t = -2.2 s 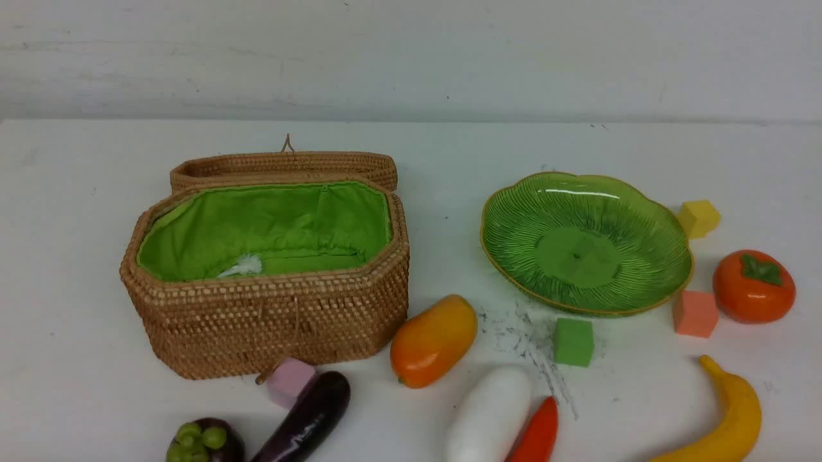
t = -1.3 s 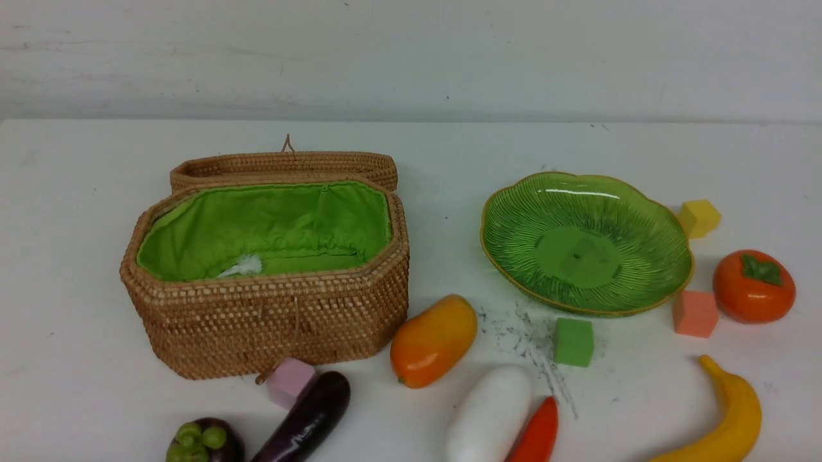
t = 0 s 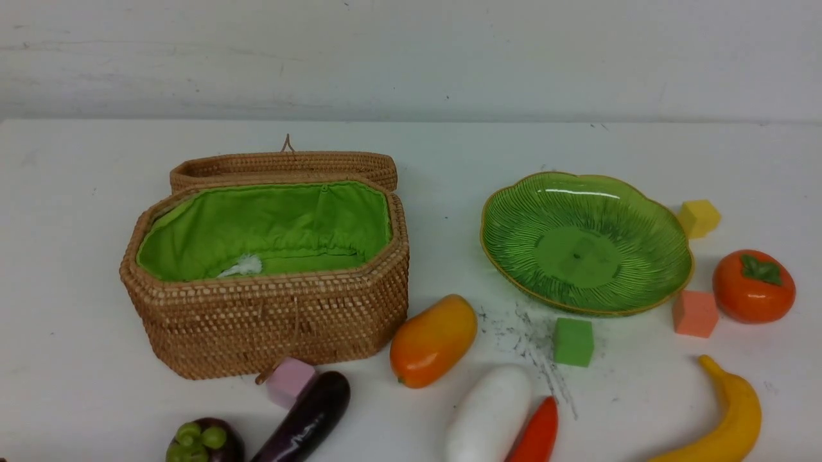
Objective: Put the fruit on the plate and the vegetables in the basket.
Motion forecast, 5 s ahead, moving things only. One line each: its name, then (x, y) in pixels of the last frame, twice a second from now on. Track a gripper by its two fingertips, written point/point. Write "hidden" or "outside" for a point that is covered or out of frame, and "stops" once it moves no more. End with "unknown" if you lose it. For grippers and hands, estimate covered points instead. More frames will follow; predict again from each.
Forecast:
purple eggplant: (303, 425) (303, 425) (303, 425) (303, 425) (303, 425) (303, 425) (306, 425) (304, 404) (278, 294) (251, 184) (264, 170)
robot's left gripper: outside outside outside outside (72, 419)/(105, 403) (228, 402)/(273, 405) (274, 422)/(319, 450) (286, 443)/outside (278, 447)/outside (235, 232)/(266, 263) (260, 159)/(278, 195)

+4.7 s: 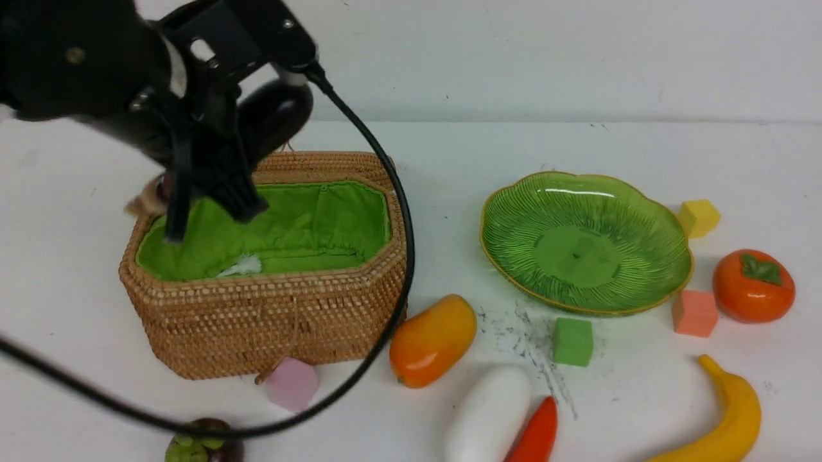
purple eggplant: (240, 140) (280, 191) (295, 247) (303, 259) (308, 266) stops
dark purple mangosteen: (205, 447) (205, 447) (205, 447) (205, 447) (205, 447) (205, 447) (209, 447) (217, 448) (275, 401) (382, 321) (512, 237)
robot's left gripper: (212, 132)/(239, 170) (272, 173)/(290, 207) (232, 188)/(276, 250) (96, 355)/(151, 393) (139, 425)/(199, 451) (162, 423)/(221, 447) outside outside (237, 446)/(285, 458) (369, 327)/(407, 354) (519, 180)/(568, 210)

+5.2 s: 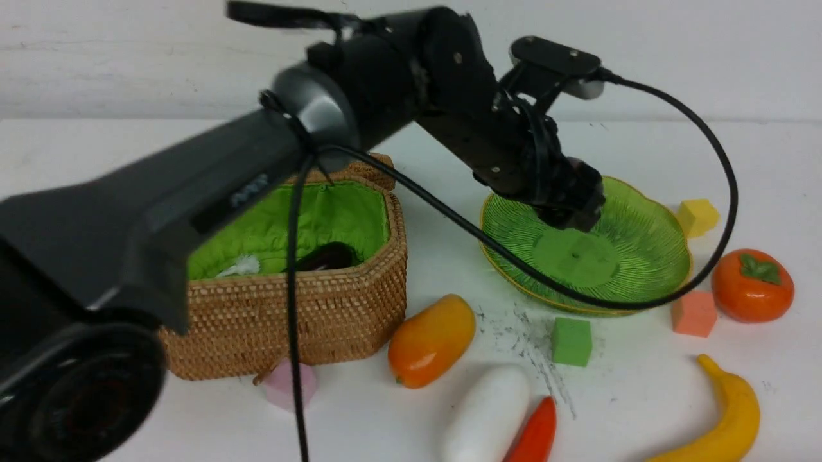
dark purple mangosteen: (564, 204) (561, 250) (546, 263) (542, 246) (533, 174) (558, 182) (561, 261) (579, 262) (593, 263) stops
robot's left gripper: (545, 194)/(592, 222) (548, 248)/(593, 267) (532, 266)/(583, 283) (530, 252)/(581, 272) (477, 175)/(532, 206) (549, 163)/(607, 182) (546, 250)/(598, 268) (567, 220)/(588, 229) (495, 189)/(495, 189) (457, 357)/(464, 361) (469, 398)/(532, 436)

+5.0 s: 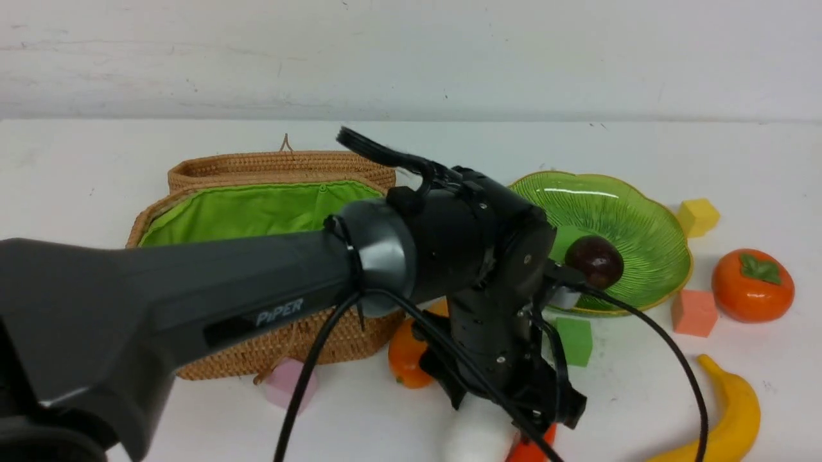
white radish: (487, 425) (484, 423) (484, 425) (492, 431) (480, 420) (471, 407) (419, 299) (315, 206) hidden hidden hidden
orange carrot: (532, 447) (534, 449) (539, 450) (546, 452) (535, 454) (538, 455) (550, 458) (561, 459) stops
robot's left gripper: (470, 398)/(532, 437) (466, 406)/(516, 437) (470, 347)/(470, 347) (453, 291)/(458, 293) (456, 411)/(519, 458) (456, 402)/(505, 438) (446, 322)/(500, 356) (235, 159)/(284, 189) (253, 188)/(292, 224) (264, 196)/(314, 231) (343, 184)/(401, 193)

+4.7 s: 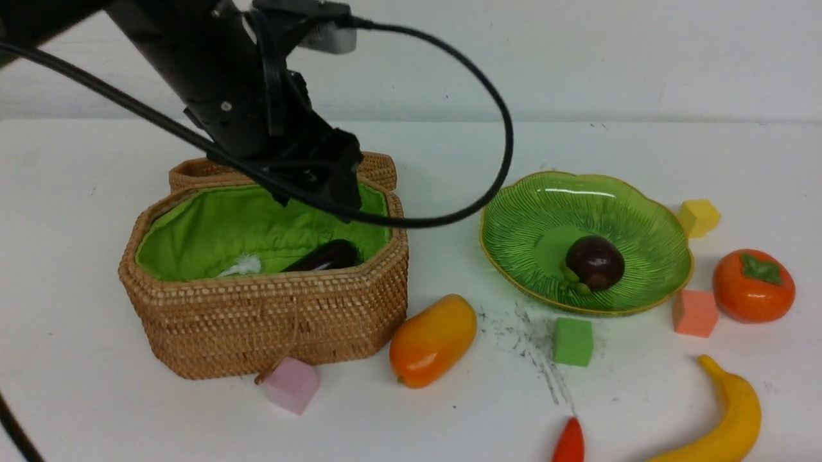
orange carrot: (566, 459) (566, 459) (566, 459) (566, 459) hidden hidden (487, 400) (438, 366) (356, 310) (275, 253) (275, 253)
robot's left gripper: (291, 191)/(346, 213) (417, 208)/(473, 207) (434, 302)/(498, 332) (426, 379)/(499, 397) outside outside outside (309, 218)/(344, 241) (249, 185)/(267, 216) (240, 186)/(278, 243) (209, 115)/(252, 164)

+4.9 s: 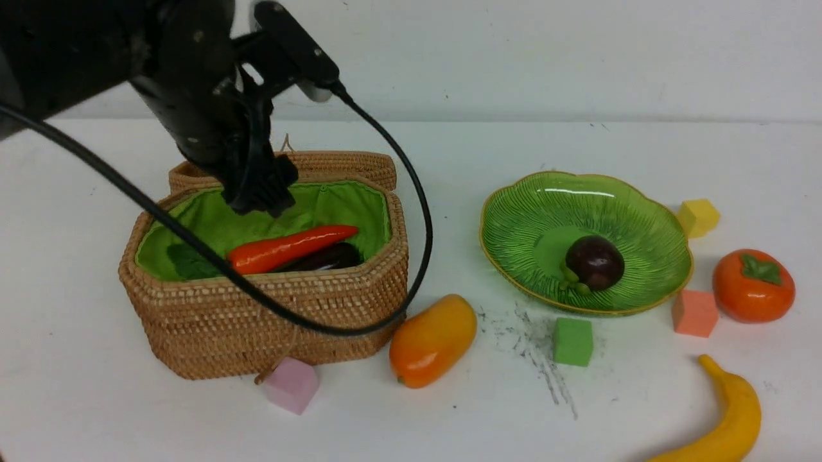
robot's left gripper: (227, 148)/(267, 199) (91, 11)/(145, 51) outside outside (170, 437)/(170, 437) (68, 321)/(68, 321) outside outside stops

